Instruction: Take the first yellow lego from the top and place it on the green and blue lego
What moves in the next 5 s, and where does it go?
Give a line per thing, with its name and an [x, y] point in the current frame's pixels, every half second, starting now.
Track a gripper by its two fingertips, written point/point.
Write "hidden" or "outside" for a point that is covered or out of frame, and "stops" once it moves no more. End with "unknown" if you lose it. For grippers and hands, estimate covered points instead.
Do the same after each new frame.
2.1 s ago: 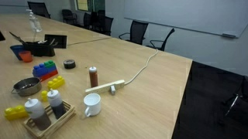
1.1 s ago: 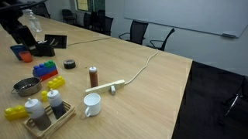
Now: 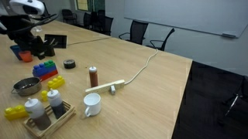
yellow three-stud lego block: [56, 83] [56, 83] [56, 83] [56, 83] [56, 83] [56, 83] [56, 83] [56, 83] [56, 83] [57, 82] [55, 74]
robot gripper: [42, 59]/[31, 54] [48, 66]/[38, 59] [49, 67]/[39, 61] [52, 72]/[40, 66] [55, 75]/[42, 70] [58, 78]/[45, 73] [61, 80]/[47, 76] [63, 82]/[50, 79] [60, 82]/[54, 78] [62, 80]/[56, 77] [59, 72]/[53, 69]

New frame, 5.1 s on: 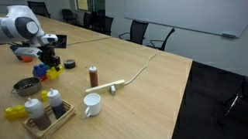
yellow three-stud lego block: [55, 73] [49, 68] [45, 64] [43, 62] [41, 60] [40, 61] [40, 61] [40, 61] [40, 62] [40, 62] [40, 65]
robot gripper: [58, 71]/[53, 68] [53, 67]/[48, 63] [49, 63]/[44, 59] [47, 61]/[42, 57] [45, 60]/[40, 56] [43, 60]/[38, 57] [43, 61]/[38, 57] [43, 60]/[38, 57] [43, 61]/[38, 57] [43, 61]/[38, 58] [43, 64]/[38, 60]

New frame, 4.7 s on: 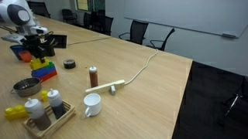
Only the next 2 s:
robot gripper: [43, 63]/[38, 59] [43, 64]/[38, 61] [45, 67]/[38, 61] [50, 64]/[39, 58] [55, 61]/[41, 55]

